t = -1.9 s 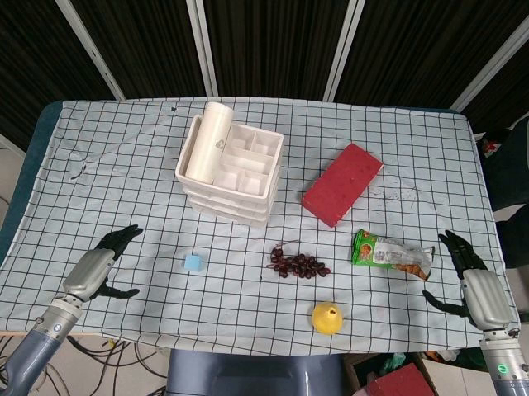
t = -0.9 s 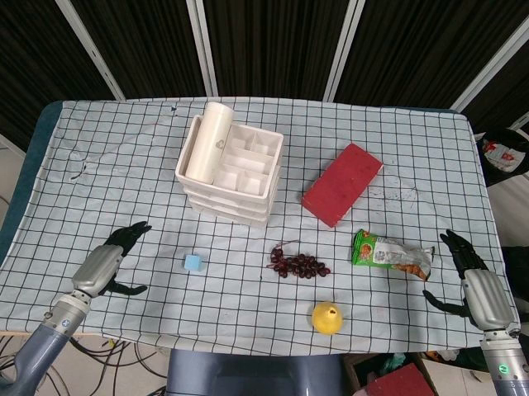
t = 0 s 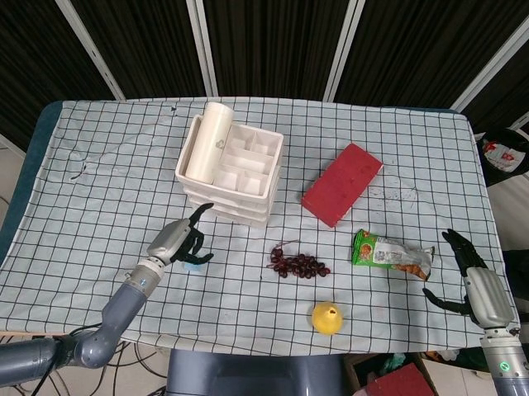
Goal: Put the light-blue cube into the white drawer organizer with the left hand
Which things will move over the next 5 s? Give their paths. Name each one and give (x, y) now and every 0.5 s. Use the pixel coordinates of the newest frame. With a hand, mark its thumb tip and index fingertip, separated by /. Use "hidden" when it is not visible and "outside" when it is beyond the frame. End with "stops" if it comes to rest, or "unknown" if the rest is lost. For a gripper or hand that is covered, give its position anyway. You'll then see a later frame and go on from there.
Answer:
clear plastic drawer: (230, 173) (230, 173) (230, 173) (231, 173) (230, 179) (228, 186) (228, 186) (228, 186) (228, 187) (227, 193) (226, 198)
left robot hand: (213, 255)/(213, 204) (231, 249)/(229, 200) (239, 248)/(236, 203) (242, 247)/(239, 203) (242, 252)/(239, 209) (234, 262)/(235, 221) (223, 263)/(224, 215) (211, 248)/(217, 201) (210, 242)/(216, 205) (209, 242)/(214, 215) (197, 257)/(200, 213)

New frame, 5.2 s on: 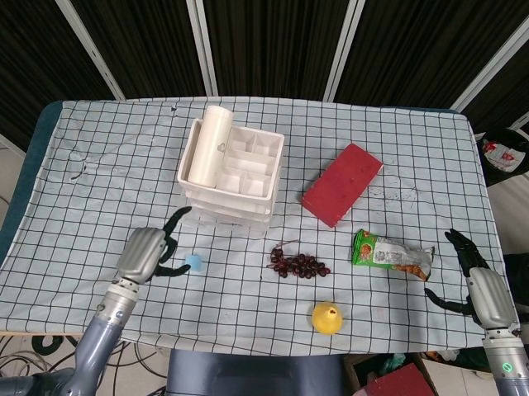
light-blue cube: (193, 262) (193, 262) (193, 262) (193, 262) (193, 262) (192, 260) (196, 238) (204, 212) (210, 204) stops
left robot hand: (190, 266)/(191, 208) (137, 269)/(133, 226) (148, 270)/(148, 236) (173, 271)/(176, 242) (186, 271)/(190, 250) (188, 268)/(192, 252) (191, 246)/(195, 228) (199, 222)/(202, 202) (207, 218)/(207, 198) (200, 230)/(197, 214) (178, 248)/(174, 247)

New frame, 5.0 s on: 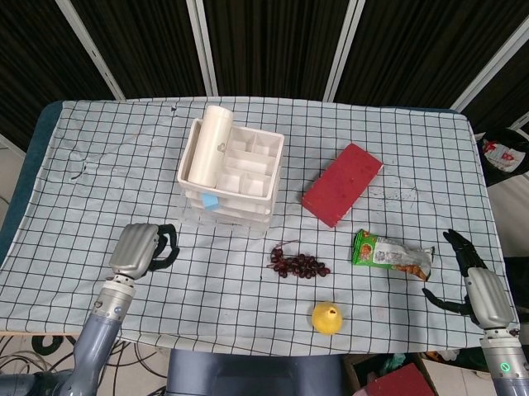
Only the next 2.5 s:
clear plastic drawer: (226, 198) (226, 197) (227, 191) (230, 180) stops
left robot hand: (178, 248)/(174, 247) (191, 252)/(188, 250) (212, 240)/(209, 239) (217, 225)/(214, 225) (206, 225)/(203, 221) (191, 234)/(192, 223)

